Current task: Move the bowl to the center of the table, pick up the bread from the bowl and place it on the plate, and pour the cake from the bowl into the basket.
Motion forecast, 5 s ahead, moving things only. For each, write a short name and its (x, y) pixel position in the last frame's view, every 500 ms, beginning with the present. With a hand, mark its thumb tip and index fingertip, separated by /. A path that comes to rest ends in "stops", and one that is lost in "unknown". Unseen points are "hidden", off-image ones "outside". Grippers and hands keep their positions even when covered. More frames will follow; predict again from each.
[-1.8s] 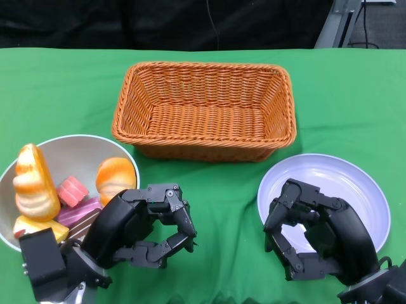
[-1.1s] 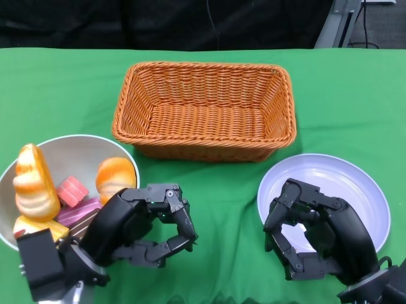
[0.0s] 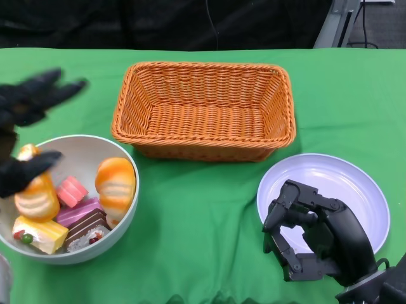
grey bowl: (66, 199) (66, 199) (66, 199) (66, 199) (70, 198) (79, 197) (89, 196) (107, 198) (140, 203) (165, 214) (172, 218)
cone-shaped bread: (36, 186) (36, 186) (36, 186) (36, 186) (40, 185) (50, 183) (60, 181) (77, 181) (109, 185) (135, 195) (142, 198)
croissant: (116, 191) (116, 191) (116, 191) (116, 191) (120, 191) (129, 190) (139, 190) (156, 196) (189, 202) (215, 215) (222, 220)
yellow cake slice: (41, 234) (41, 234) (41, 234) (41, 234) (44, 233) (54, 231) (63, 229) (78, 229) (110, 234) (133, 244) (139, 247)
pink striped cake: (72, 191) (72, 191) (72, 191) (72, 191) (76, 191) (85, 190) (95, 188) (111, 189) (142, 194) (166, 204) (173, 207)
purple striped cake: (79, 213) (79, 213) (79, 213) (79, 213) (82, 213) (92, 211) (102, 210) (116, 212) (147, 217) (171, 228) (176, 232)
chocolate cake slice: (87, 232) (87, 232) (87, 232) (87, 232) (91, 231) (100, 230) (109, 229) (122, 232) (153, 237) (176, 249) (181, 253)
left robot hand: (61, 155)/(61, 72) outside outside (12, 155)/(7, 115) (32, 143)/(14, 110) (40, 141)/(23, 111) (48, 139)/(31, 112) (68, 138)/(55, 108) (100, 146)/(86, 110) (125, 159)/(114, 119) (127, 160)/(116, 118)

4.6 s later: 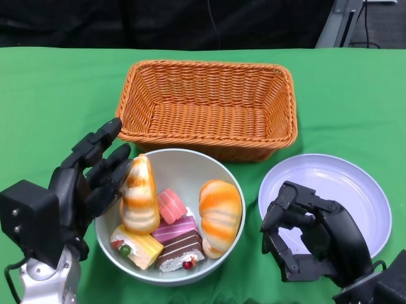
left robot hand: (129, 161)/(119, 121) (126, 160)/(115, 117) (122, 158)/(112, 114) (114, 153)/(109, 121) (105, 148)/(107, 127) (96, 143)/(104, 134) (98, 141)/(104, 132) (91, 142)/(96, 133) (82, 142)/(84, 134) (81, 140)/(81, 130) (80, 137)/(78, 127)
right robot hand: (267, 232)/(265, 251) (267, 232)/(264, 251) (266, 232)/(264, 251) (263, 225)/(250, 226) (259, 217)/(236, 201) (256, 210)/(222, 175) (233, 208)/(192, 175) (220, 203)/(175, 172) (203, 197)/(155, 168) (188, 200)/(137, 172) (173, 204)/(119, 176)

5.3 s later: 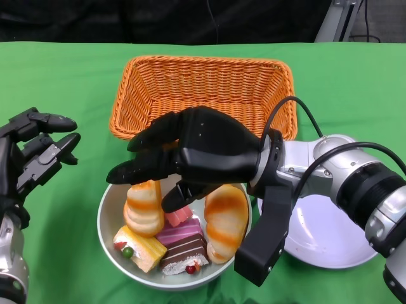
cone-shaped bread: (145, 199) (145, 199) (143, 198) (142, 199) (147, 201) (150, 203) (153, 202) (152, 193) (150, 180) (165, 170) (202, 166)
left robot hand: (79, 136)/(76, 125) (79, 131)/(72, 105) (77, 128)/(68, 97) (77, 129)/(69, 97) (77, 130)/(72, 98) (77, 130)/(72, 98) (77, 130)/(72, 98) (78, 131)/(73, 99) (78, 133)/(73, 101) stops
right robot hand: (164, 206)/(108, 179) (165, 219)/(109, 195) (164, 221)/(109, 203) (164, 223)/(115, 209) (162, 223)/(129, 218) (157, 224)/(134, 224) (157, 226)/(136, 225) (153, 218)/(132, 215) (151, 203)/(133, 201) (169, 191)/(157, 188) (208, 187)/(199, 182)

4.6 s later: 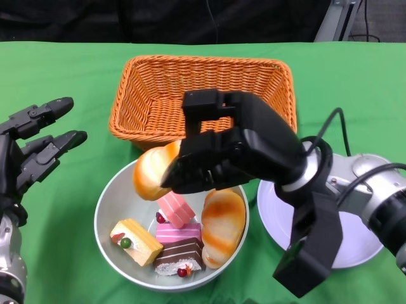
cone-shaped bread: (169, 168) (210, 165) (256, 175) (291, 199) (305, 210) (311, 210) (311, 202) (314, 204) (315, 206) (312, 208) (309, 200)
right robot hand: (173, 189)/(162, 185) (217, 186)/(208, 180) (263, 185)/(258, 179) (298, 191)/(296, 184) (309, 190)/(307, 181) (314, 191)/(310, 176) (315, 194)/(307, 171) (317, 198)/(303, 167) (315, 203)/(299, 162) (311, 209)/(299, 158) (305, 192)/(294, 148)

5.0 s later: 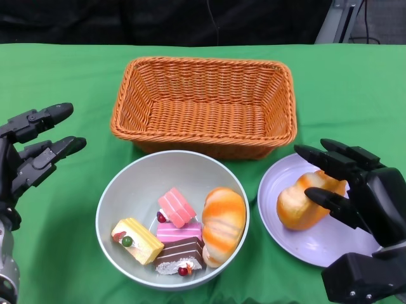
cone-shaped bread: (309, 200) (310, 191) (303, 183) stops
left robot hand: (77, 139)/(73, 108) (77, 139)/(73, 108) (77, 139)/(73, 108) (78, 140)/(75, 109) (79, 141)/(77, 110) (82, 142)/(80, 111) (84, 142)/(82, 111) (87, 141)/(86, 109) (92, 138)/(90, 106) (96, 137)/(93, 105) (96, 139)/(93, 108)
right robot hand: (305, 192)/(294, 148) (306, 172)/(298, 132) (299, 158)/(301, 106) (279, 178)/(267, 123) (255, 205)/(224, 151) (246, 220)/(202, 169) (246, 223)/(197, 180) (246, 224)/(196, 188) (247, 230)/(194, 198) (246, 237)/(194, 209) (245, 235)/(192, 208)

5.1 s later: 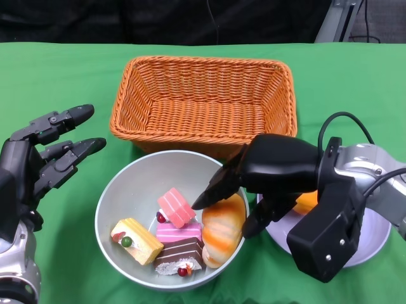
grey bowl: (171, 220) (171, 220) (172, 220) (172, 220) (173, 220) (172, 220) (171, 220) (170, 220) (169, 220) (164, 218) (158, 214)
croissant: (223, 227) (223, 227) (221, 228) (219, 228) (218, 229) (215, 228) (213, 227) (208, 227) (203, 228) (199, 224) (194, 218)
yellow cake slice: (136, 242) (136, 242) (136, 242) (136, 242) (136, 242) (136, 242) (136, 242) (135, 242) (134, 241) (128, 236) (121, 230)
pink striped cake: (176, 208) (176, 208) (177, 208) (177, 208) (178, 208) (177, 208) (175, 208) (173, 208) (172, 208) (167, 205) (160, 201)
purple striped cake: (178, 233) (178, 233) (178, 233) (178, 233) (178, 233) (178, 233) (177, 233) (175, 233) (174, 233) (167, 228) (158, 223)
chocolate cake slice: (179, 257) (179, 257) (179, 257) (179, 257) (179, 257) (179, 257) (178, 257) (176, 258) (174, 258) (167, 253) (158, 247)
left robot hand: (96, 140)/(93, 109) (96, 142)/(95, 110) (97, 141)/(95, 110) (97, 140)/(95, 109) (97, 139)/(95, 108) (100, 138)/(96, 107) (103, 136)/(98, 105) (103, 135)/(99, 104) (102, 134)/(99, 104) stops
right robot hand: (244, 234)/(192, 207) (242, 236)/(192, 212) (239, 237)/(189, 213) (237, 238)/(186, 214) (235, 239)/(183, 215) (232, 239)/(181, 215) (229, 238)/(179, 214) (221, 236)/(175, 215) (213, 235)/(172, 217) (207, 233)/(172, 215) (202, 230)/(171, 212)

